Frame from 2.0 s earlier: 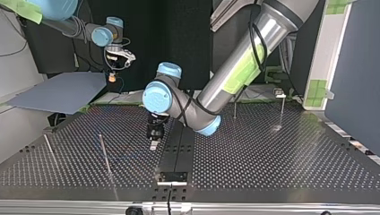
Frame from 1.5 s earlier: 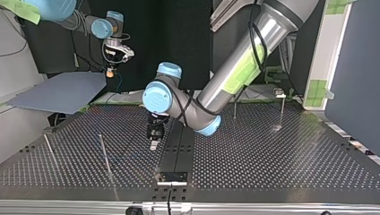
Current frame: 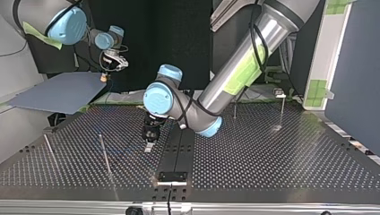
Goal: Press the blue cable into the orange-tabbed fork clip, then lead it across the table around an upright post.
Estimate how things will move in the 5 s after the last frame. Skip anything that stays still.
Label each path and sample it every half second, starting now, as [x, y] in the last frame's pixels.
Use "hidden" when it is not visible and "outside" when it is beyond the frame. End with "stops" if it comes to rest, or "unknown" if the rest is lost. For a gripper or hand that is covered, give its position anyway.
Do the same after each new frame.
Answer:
blue cable: [125, 151] [124, 152] [123, 152] [122, 148] [120, 138] [124, 127] [128, 119] [132, 116] [138, 125] [146, 132] [146, 131]
robot's left gripper: [147, 146] [135, 154] [126, 152] [119, 148] [114, 140] [114, 131] [117, 126] [111, 124] [111, 139] [132, 146] [129, 144]
robot's right gripper: [105, 78] [109, 76] [110, 76] [110, 76] [111, 76] [111, 76] [111, 76] [113, 76] stops

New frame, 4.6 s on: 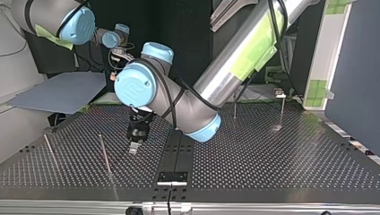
blue cable: [148, 134] [146, 131] [144, 128] [143, 126] [143, 123] [145, 120] [148, 117] [152, 116] [152, 112] [152, 110] [153, 113]
robot's left gripper: [135, 146] [128, 144] [123, 141] [116, 138] [119, 137] [133, 132] [140, 125] [153, 122] [150, 116] [144, 115] [147, 120]
robot's right gripper: [115, 77] [115, 77] [116, 77] [116, 78] [116, 77] [116, 77] [116, 78] [116, 78] [116, 78] [118, 82] [115, 90]

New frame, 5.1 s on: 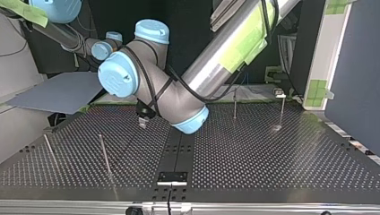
blue cable: [153, 114] [153, 116] [153, 116] [152, 115] [150, 115] [148, 115] [146, 114] [143, 111] [141, 107] stops
robot's left gripper: [147, 121] [146, 124] [150, 122] [150, 121] [150, 121] [150, 122] [145, 121] [137, 117] [130, 106] [128, 102] [125, 102]
robot's right gripper: [114, 91] [107, 98] [99, 103] [94, 111] [78, 116] [75, 108] [66, 111] [66, 115] [61, 116] [59, 118] [65, 118]

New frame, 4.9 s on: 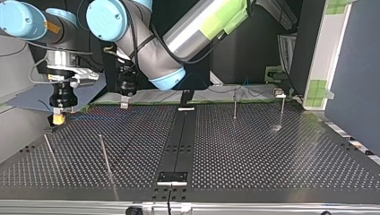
blue cable: [141, 107] [142, 106] [143, 106] [144, 109] [144, 112] [145, 116] [146, 119] [142, 127] [140, 132] [134, 143] [132, 154]
robot's left gripper: [126, 103] [127, 104] [121, 105] [120, 112] [124, 123] [128, 130] [133, 132] [126, 144] [120, 148] [118, 156] [124, 164]
robot's right gripper: [64, 118] [68, 118] [71, 118] [74, 117] [75, 117] [77, 117] [77, 117] [74, 120] [69, 126] [57, 138] [46, 152]

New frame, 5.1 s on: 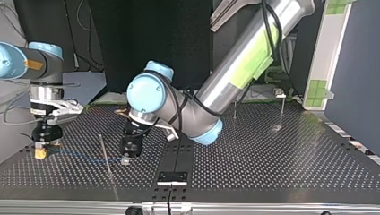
blue cable: [131, 156] [133, 153] [136, 150] [139, 147] [141, 146] [140, 147] [140, 147] [139, 148] [139, 148] [139, 149] [137, 152]
robot's left gripper: [125, 164] [130, 160] [134, 156] [137, 151] [140, 149] stops
robot's right gripper: [47, 151] [52, 147] [60, 144] [73, 138] [81, 135] [82, 134] [83, 134] [84, 134] [89, 130] [89, 130] [95, 125]

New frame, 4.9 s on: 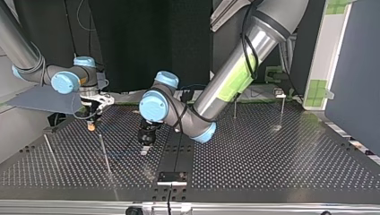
blue cable: [137, 151] [136, 153] [136, 155] [135, 157] [133, 158] [132, 159] [132, 160] [131, 162] [130, 161] stops
robot's left gripper: [143, 149] [144, 149] [144, 149] [144, 150] [145, 150] [144, 149] [145, 149] [146, 145] [147, 140] stops
robot's right gripper: [94, 125] [97, 123] [99, 122] [101, 120] [106, 113] [106, 111] [107, 108] [110, 103] stops

